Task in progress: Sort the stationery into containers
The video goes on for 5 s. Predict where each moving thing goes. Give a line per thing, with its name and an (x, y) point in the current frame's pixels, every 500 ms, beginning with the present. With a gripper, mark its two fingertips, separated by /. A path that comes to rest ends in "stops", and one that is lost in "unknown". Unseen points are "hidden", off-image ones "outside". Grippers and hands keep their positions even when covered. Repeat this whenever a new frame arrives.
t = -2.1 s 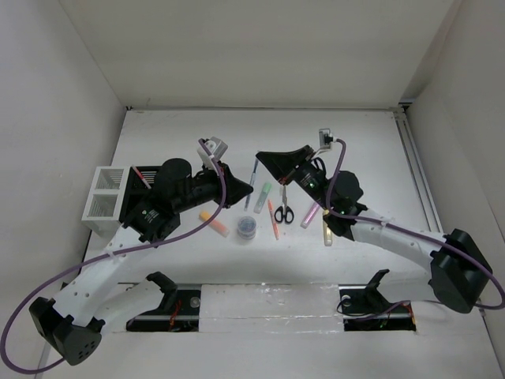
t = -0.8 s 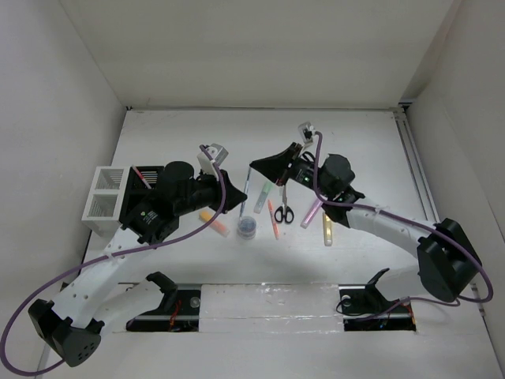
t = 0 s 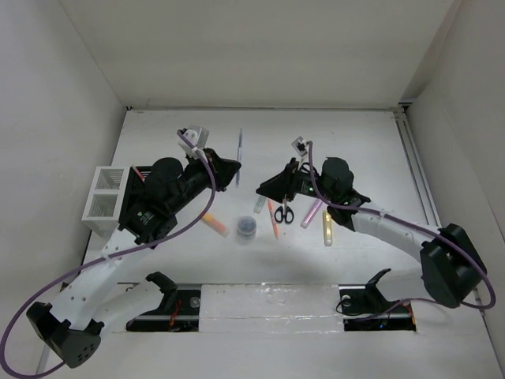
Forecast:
blue pen: (239, 157) hidden (123, 154) (129, 160) (135, 169) hidden hidden (143, 178) stops
robot's left gripper: (237, 162)/(239, 162) (156, 150)/(157, 148) (132, 159)/(133, 158) (136, 167)/(137, 165) (144, 173)/(145, 172) (133, 180)/(149, 168) (130, 160)/(157, 139) (191, 154)/(221, 145) (258, 193)/(288, 187) (266, 216)/(294, 210) (268, 227)/(290, 222)
robot's right gripper: (256, 190)/(260, 186) (267, 189)/(273, 181) (269, 193)/(275, 185) (269, 194)/(276, 186) (270, 194)/(276, 185) (270, 194)/(276, 185) (273, 190)/(290, 180) (306, 172)/(333, 172) (341, 152)/(371, 160) (340, 153)/(370, 160) (337, 154)/(366, 160)

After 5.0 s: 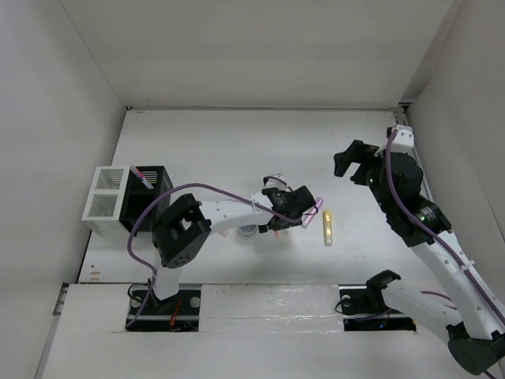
thin orange pen: (273, 220) (273, 220) (273, 219) (273, 218) (273, 218) (274, 215) hidden hidden hidden hidden (220, 178)
robot's left gripper: (268, 227)/(290, 222) (266, 228)/(285, 225) (263, 227)/(279, 224) (268, 225)/(275, 224) (272, 223)/(273, 223) (271, 225)/(272, 224) (274, 204)/(276, 204) (210, 168)/(212, 167) (214, 185)/(216, 185) (218, 185)/(220, 185) (220, 185)/(221, 185)
robot's right gripper: (337, 154)/(366, 160) (336, 153)/(364, 158) (335, 153)/(364, 158) (336, 153)/(365, 157) (336, 153)/(364, 157) (330, 154)/(358, 157) (319, 150)/(345, 153) (280, 167)/(298, 165) (274, 178)/(287, 177) (272, 186)/(284, 184) (272, 187)/(285, 185)

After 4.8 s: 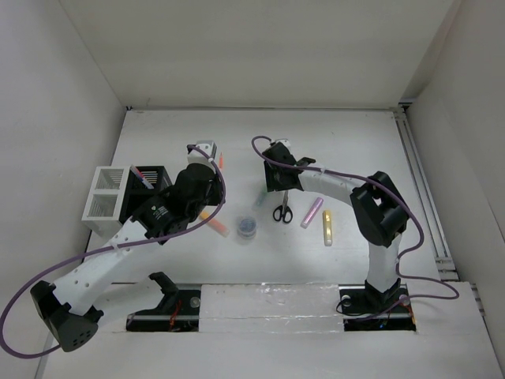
thin orange pen: (220, 178) (221, 179) (221, 179) (221, 179) (221, 179) (222, 179) (236, 177) (256, 177) stops
clear pen cap: (281, 190) (281, 190) (281, 190) hidden hidden hidden hidden (276, 140) (278, 138) (273, 143) (270, 146)
robot's left gripper: (219, 185)/(221, 185) (220, 185)/(222, 185) (220, 185)/(222, 185) (220, 185)/(222, 185) (220, 185)/(222, 185) (219, 185)/(221, 185) (233, 183)/(235, 183) (255, 183)/(257, 183) stops
robot's right gripper: (272, 187)/(285, 185) (275, 187)/(287, 186) (277, 188)/(283, 187) (278, 188)/(281, 188) (279, 190)/(282, 190) (281, 191)/(281, 191) (286, 129)/(286, 129) (279, 133)/(279, 133) (282, 130)/(282, 130) (277, 136)/(277, 136) (270, 142)/(270, 142)

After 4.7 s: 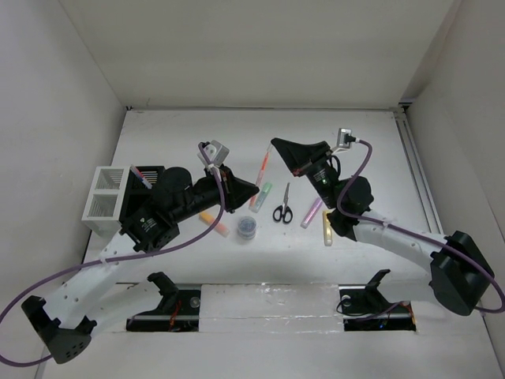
thin orange pen: (260, 180) (259, 180) (258, 180) (258, 180) (258, 180) (253, 180) (249, 184) (245, 186) (243, 187) stops
clear pen cap: (270, 147) (270, 146) (271, 145) (270, 146) (268, 147) (261, 153) (257, 159) (254, 161) (249, 163) (246, 165) (245, 166)
robot's left gripper: (256, 186)/(258, 187) (256, 185)/(257, 186) (255, 186)/(257, 187) (256, 186)/(257, 187) (256, 186)/(257, 187) (251, 186)/(253, 187) (246, 189)/(248, 190) (242, 190)/(244, 192) (240, 193)/(241, 194) stops
robot's right gripper: (273, 139)/(273, 139) (270, 142)/(270, 142) (274, 137)/(274, 137) (274, 138)/(274, 138) (272, 139)/(272, 139) (263, 148)/(263, 148) (258, 155)/(258, 155) (254, 157)/(255, 157) (248, 160)/(248, 160) (247, 162)/(247, 162) (246, 163)/(246, 163)

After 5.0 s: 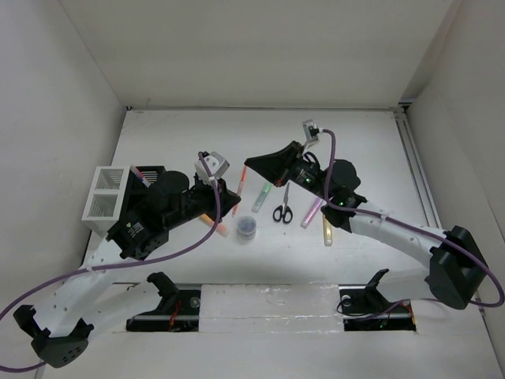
thin orange pen: (240, 189) (230, 170) hidden (126, 148) (132, 155) (140, 163) hidden hidden hidden (141, 177) (141, 177)
clear pen cap: (245, 166) (232, 146) hidden (111, 133) (120, 141) (130, 150) hidden hidden hidden (133, 167) (133, 167)
robot's left gripper: (238, 194)/(239, 196) (235, 176)/(237, 177) (193, 151)/(195, 151) (138, 159)/(140, 158) (139, 166)/(140, 165) (145, 173)/(147, 173) (139, 176)/(152, 167) (142, 164)/(168, 144) (203, 208)/(228, 192) (203, 223)/(223, 203) (203, 227)/(219, 211)
robot's right gripper: (246, 163)/(246, 163) (245, 174)/(247, 167) (261, 168)/(266, 160) (261, 178)/(267, 170) (260, 185)/(266, 177) (262, 185)/(267, 177) (262, 186)/(267, 177) (268, 178)/(282, 170) (297, 164)/(321, 158) (295, 170)/(319, 163) (292, 173)/(316, 165)

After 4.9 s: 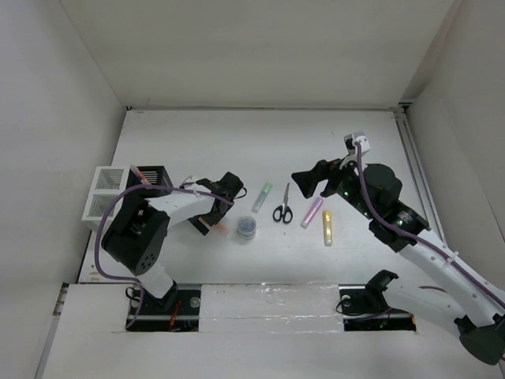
orange highlighter: (214, 226) (205, 199) (196, 173) hidden (95, 133) (86, 146) hidden hidden (118, 181) stops
robot's left gripper: (204, 228)/(220, 211) (205, 218)/(208, 215) (203, 191)/(207, 187) (133, 147)/(137, 144) (85, 130)/(88, 126) (75, 143)/(78, 140) (87, 160)/(90, 157) (92, 171)/(96, 166) (94, 168)/(111, 151) (198, 131)/(231, 124) (245, 169)/(272, 176)
robot's right gripper: (293, 173)/(316, 165) (292, 173)/(315, 165) (293, 173)/(316, 165) (295, 173)/(318, 164) (290, 175)/(312, 166) (284, 180)/(305, 171) (283, 180)/(305, 171) (285, 182)/(306, 172) (286, 181)/(307, 171) (325, 161)/(352, 159) (336, 164)/(364, 161)

